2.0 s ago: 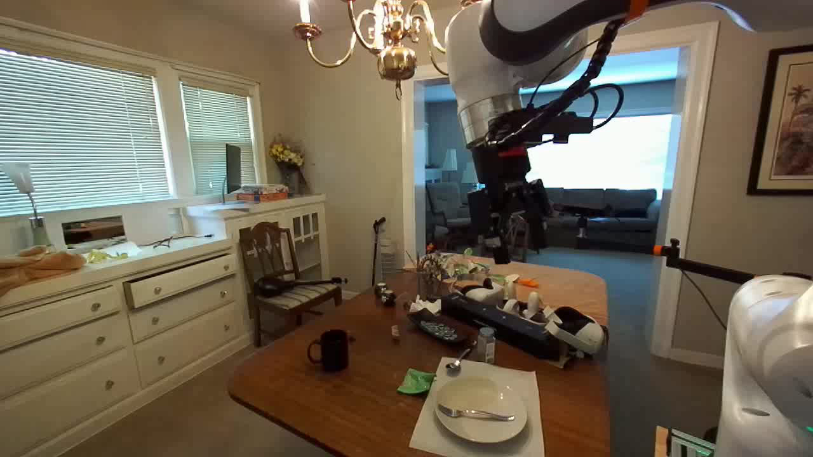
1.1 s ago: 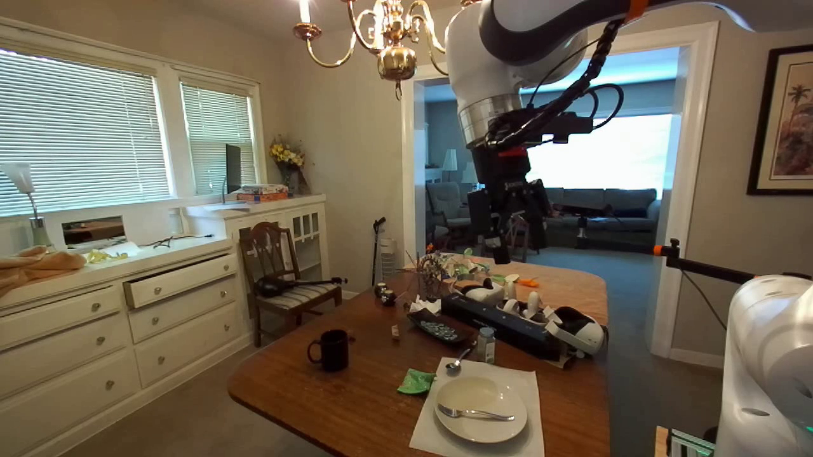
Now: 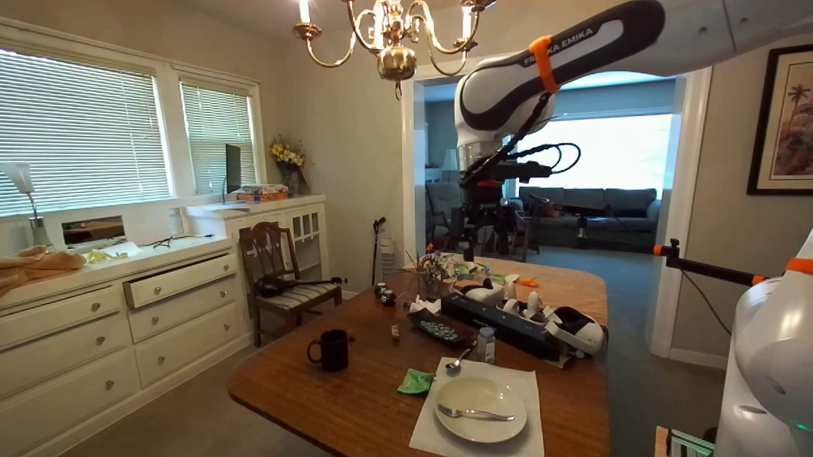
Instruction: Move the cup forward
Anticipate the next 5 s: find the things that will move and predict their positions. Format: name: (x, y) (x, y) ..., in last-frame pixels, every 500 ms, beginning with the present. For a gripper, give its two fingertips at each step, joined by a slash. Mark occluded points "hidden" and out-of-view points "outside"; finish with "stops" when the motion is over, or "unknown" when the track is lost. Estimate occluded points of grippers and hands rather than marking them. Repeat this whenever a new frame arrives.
gripper: (504, 255)/(472, 262) (488, 258)/(458, 264) (480, 250)/(451, 256) (443, 237)/(418, 241) (408, 251)/(384, 252) (388, 271)/(363, 270) (384, 272)/(360, 271) (381, 288)/(357, 288) (363, 312)/(338, 311) (364, 328)/(339, 328) (365, 332)/(340, 333)

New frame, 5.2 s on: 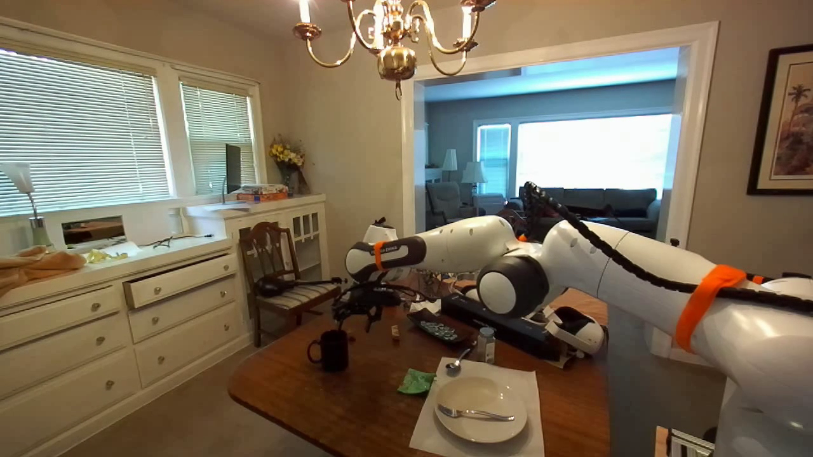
black mug: (332, 350) (332, 350) (332, 350) (331, 352) (331, 354) (330, 357) (343, 348) (356, 338) (360, 333) (352, 342) (361, 349)
gripper: (366, 331)/(340, 331) (372, 329)/(346, 331) (366, 322)/(340, 323) (364, 326)/(337, 326) (356, 340)/(334, 340) (349, 347)/(342, 346) (350, 347)/(348, 347) (374, 324)/(372, 324) (377, 321)/(374, 322) (368, 331)/(365, 331) (378, 336)/(375, 337)

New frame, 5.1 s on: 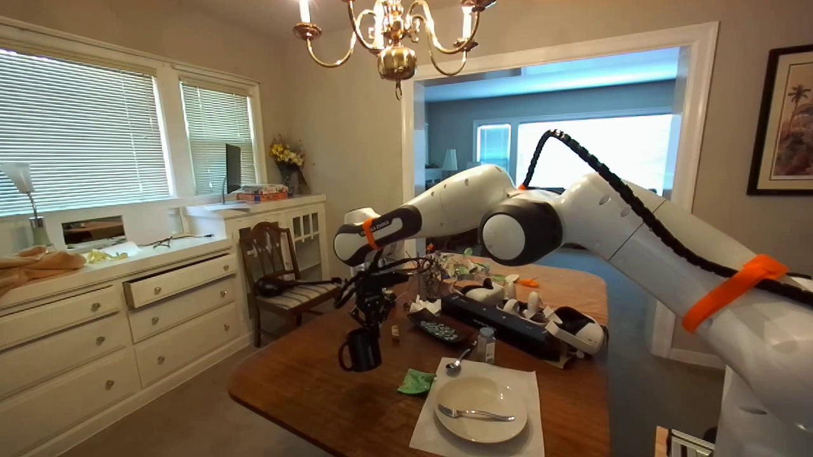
black mug: (362, 350) (360, 357) (357, 363) (370, 358) (394, 354) (394, 363) (419, 363) (463, 355) (494, 352) (516, 354) (520, 364)
gripper: (378, 336)/(376, 337) (379, 339)/(376, 340) (372, 344)/(369, 346) (380, 342)/(376, 343) (410, 342)/(406, 343) (406, 350)/(403, 350) (432, 352)/(429, 353) (478, 342)/(474, 342) (520, 340)/(516, 339) (534, 354)/(531, 353) (536, 368)/(533, 366)

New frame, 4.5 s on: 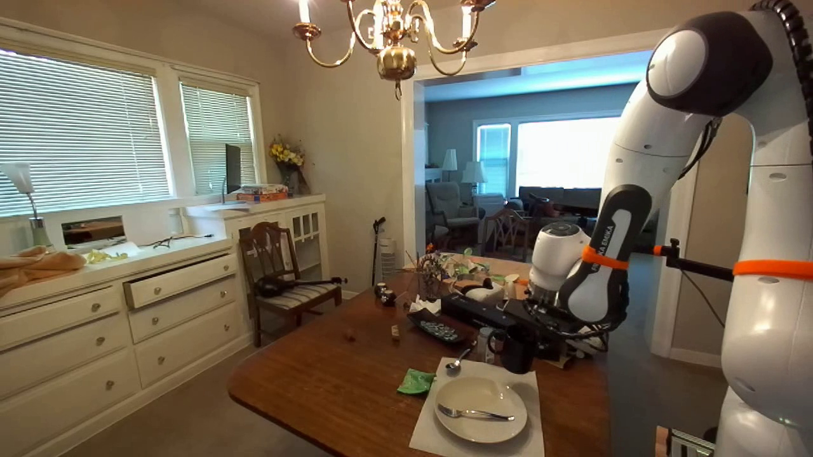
black mug: (516, 353) (520, 363) (544, 355) (555, 354) (551, 351) (548, 351) (532, 355) (518, 358) (524, 356) (533, 349) (529, 355)
gripper: (535, 352)/(531, 350) (535, 370)/(532, 368) (562, 349)/(559, 347) (572, 347)/(569, 346) (566, 344)/(562, 343) (565, 347)/(561, 346) (555, 350)/(552, 348) (534, 360)/(531, 357) (544, 357)/(541, 356) (551, 344)/(548, 343) (545, 350)/(542, 349)

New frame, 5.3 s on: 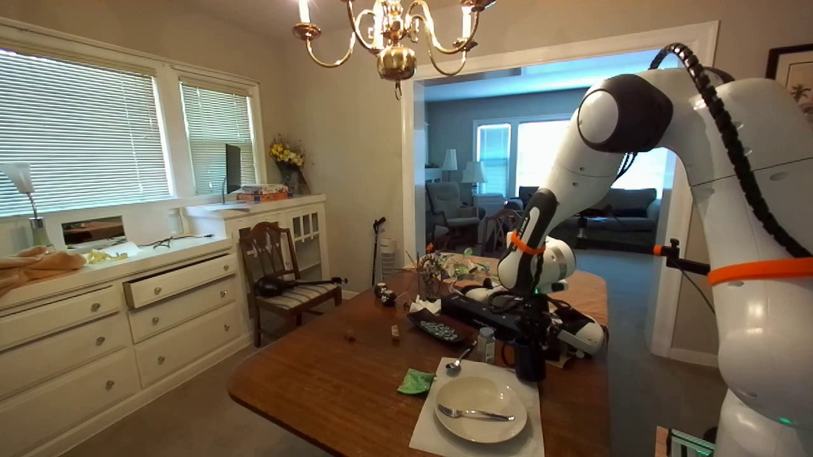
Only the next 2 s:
black mug: (527, 361) (519, 361) (511, 361) stops
gripper: (543, 355)/(540, 354) (534, 357)/(531, 356) (526, 358)/(522, 357) (532, 357)/(517, 350) (540, 341)/(509, 333)

